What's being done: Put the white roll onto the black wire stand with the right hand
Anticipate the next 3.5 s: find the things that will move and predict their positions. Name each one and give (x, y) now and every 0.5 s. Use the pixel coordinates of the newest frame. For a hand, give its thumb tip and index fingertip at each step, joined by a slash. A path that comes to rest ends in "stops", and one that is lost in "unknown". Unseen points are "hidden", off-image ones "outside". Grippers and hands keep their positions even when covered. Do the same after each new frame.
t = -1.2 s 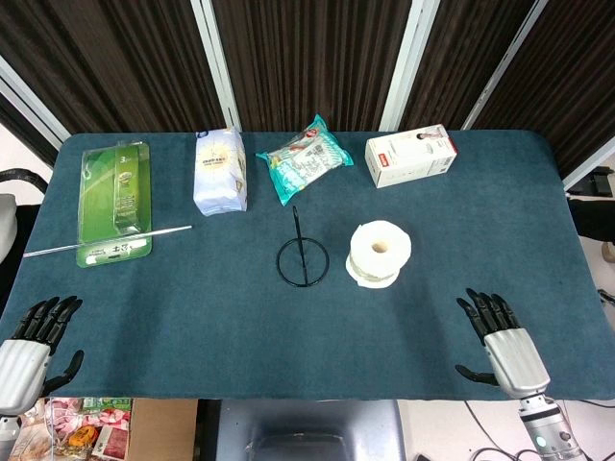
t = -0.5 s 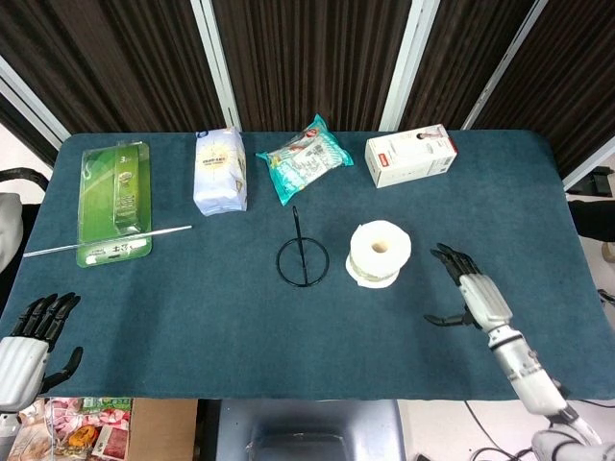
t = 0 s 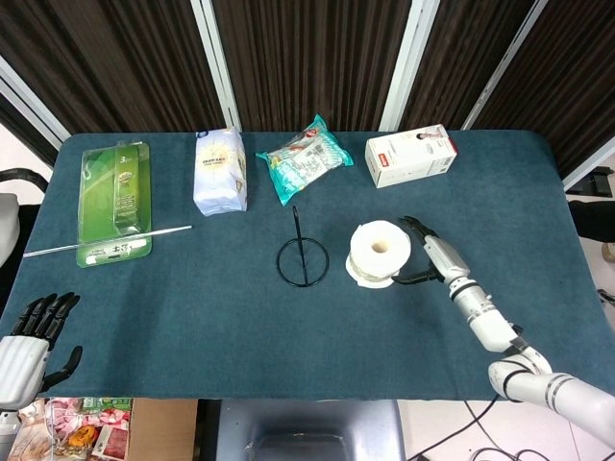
white paper roll: (379, 254) (377, 255) (372, 217) (341, 191) (313, 195) (303, 209) (301, 223) (297, 259)
right hand: (392, 279)/(400, 220) (379, 274)/(389, 224) (374, 245)/(395, 183) (346, 227)/(368, 152) (316, 228)/(334, 155) (302, 233)/(321, 170) (302, 240)/(319, 179) (311, 239)/(327, 172)

